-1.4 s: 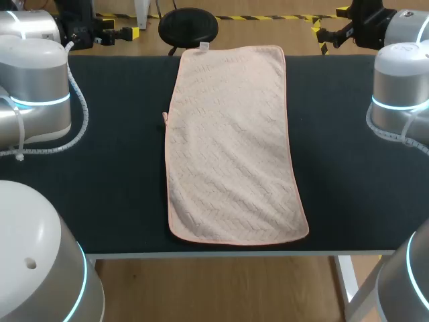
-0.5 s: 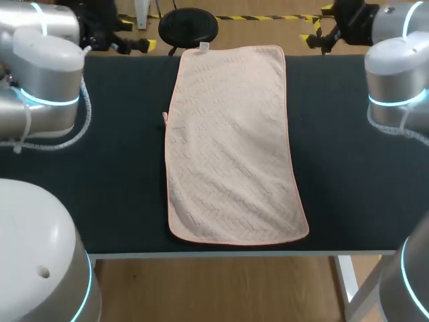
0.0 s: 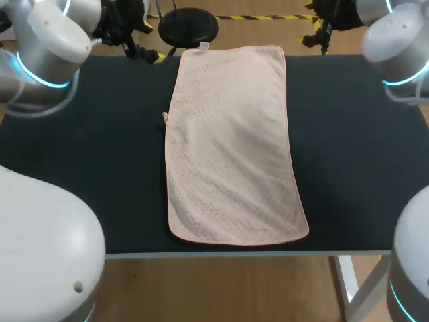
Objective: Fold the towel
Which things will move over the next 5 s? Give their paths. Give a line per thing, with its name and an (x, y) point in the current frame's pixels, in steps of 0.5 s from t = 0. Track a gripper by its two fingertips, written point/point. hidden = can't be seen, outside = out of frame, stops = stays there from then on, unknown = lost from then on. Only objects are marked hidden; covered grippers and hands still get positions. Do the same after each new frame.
pink towel: (232, 149) (232, 149) (232, 149) (232, 149) (232, 149) (232, 149) (232, 149) (232, 149) (232, 147) (231, 142) (230, 115)
robot's left gripper: (154, 32)/(164, 56) (162, 43)/(160, 70) (175, 55)/(170, 82) (185, 82)/(183, 107) (188, 99)/(187, 122) (191, 106)/(190, 129) (193, 113)/(193, 135) (195, 116)/(194, 132) (195, 122)/(195, 123) (194, 110)/(194, 110) (190, 63)/(191, 63)
robot's right gripper: (296, 41)/(304, 11) (291, 49)/(291, 19) (283, 75)/(280, 50) (282, 90)/(279, 67) (279, 113)/(276, 90) (279, 127)/(278, 105) (279, 131)/(278, 110) (279, 133)/(278, 116) (280, 124)/(280, 123) (281, 112)/(281, 112) (285, 63)/(285, 63)

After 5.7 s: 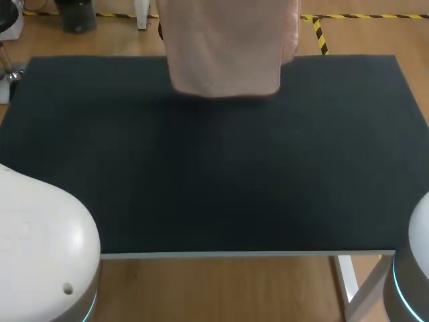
pink towel: (227, 34) (223, 48) (219, 62) (222, 90) (224, 118) (225, 125) stops
robot's left gripper: outside outside (180, 25)/(180, 25) (177, 68)/(177, 68) (181, 98)/(181, 98) (184, 103)/(184, 103) (188, 78)/(188, 90) (172, 55)/(171, 83) (162, 65)/(163, 88) (162, 64)/(161, 85) (162, 63)/(161, 85)
robot's right gripper: outside outside (286, 19)/(285, 18) (293, 60)/(292, 59) (286, 89)/(286, 88) (281, 98)/(281, 98) (282, 85)/(280, 68) (287, 74)/(286, 46) (288, 77)/(285, 48) (287, 76)/(284, 47) (295, 79)/(304, 55)

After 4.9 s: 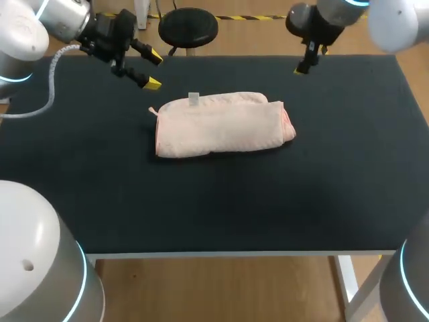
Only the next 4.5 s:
pink towel: (223, 125) (223, 125) (223, 125) (223, 125) (223, 125) (223, 125) (223, 125) (222, 124) (217, 123) (197, 121)
robot's right gripper: (296, 75)/(302, 49) (292, 92)/(308, 76) (292, 83)/(311, 79) (280, 111)/(295, 115) (282, 115)/(296, 122) (278, 120)/(290, 127) (269, 121)/(280, 129) (257, 122)/(268, 129) (252, 122)/(254, 123) (205, 111)/(206, 112)

